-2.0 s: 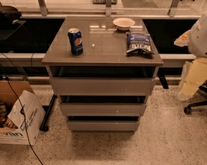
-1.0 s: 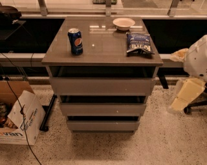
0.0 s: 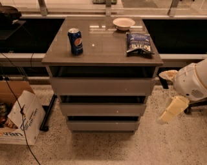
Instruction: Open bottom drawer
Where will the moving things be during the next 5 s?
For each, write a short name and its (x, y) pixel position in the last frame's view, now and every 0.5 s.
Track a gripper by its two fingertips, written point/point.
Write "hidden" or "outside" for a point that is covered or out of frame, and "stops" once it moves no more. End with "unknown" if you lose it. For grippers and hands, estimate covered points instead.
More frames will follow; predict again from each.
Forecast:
robot gripper: (159, 75)/(158, 122) (151, 84)/(149, 128) (143, 92)/(139, 133) (137, 99)/(131, 138) (136, 101)/(128, 140) (136, 104)/(124, 140) (136, 107)/(121, 139) (134, 109)/(119, 140) (131, 112)/(116, 141) (130, 116)/(114, 141) (131, 118)/(115, 140)

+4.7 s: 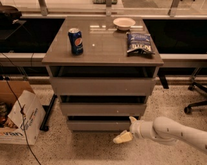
robot gripper: (130, 117)/(114, 141) (131, 118)/(116, 140) (133, 120)/(117, 138) (133, 121)/(118, 137) (130, 120)/(114, 136) (129, 118)/(114, 132) (130, 117)/(115, 129) (130, 117)/(115, 127) (129, 118)/(115, 127) (126, 119)/(117, 124) (123, 122)/(119, 124)

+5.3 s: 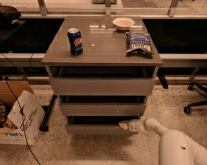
robot gripper: (123, 122)/(119, 124) (127, 120)/(115, 131) (128, 119)/(114, 134) (125, 121)/(116, 134) (123, 123)/(117, 133) (122, 125)/(118, 131) (122, 126)/(118, 131) (122, 125)/(117, 135) (123, 124)/(116, 145) (124, 123)/(117, 146) (125, 124)/(118, 147)

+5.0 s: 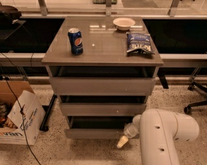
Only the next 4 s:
grey drawer: (102, 129) (102, 129) (102, 130) (102, 134) (102, 133) (102, 133) (103, 133) (102, 135) (102, 137)
robot gripper: (125, 124)/(118, 147) (124, 127)/(118, 143) (122, 131)/(119, 138) (121, 137)/(120, 145) (121, 136)/(118, 148) (123, 136)/(119, 155) (125, 136)/(120, 161) (125, 139)/(121, 159) (125, 142)/(121, 156)

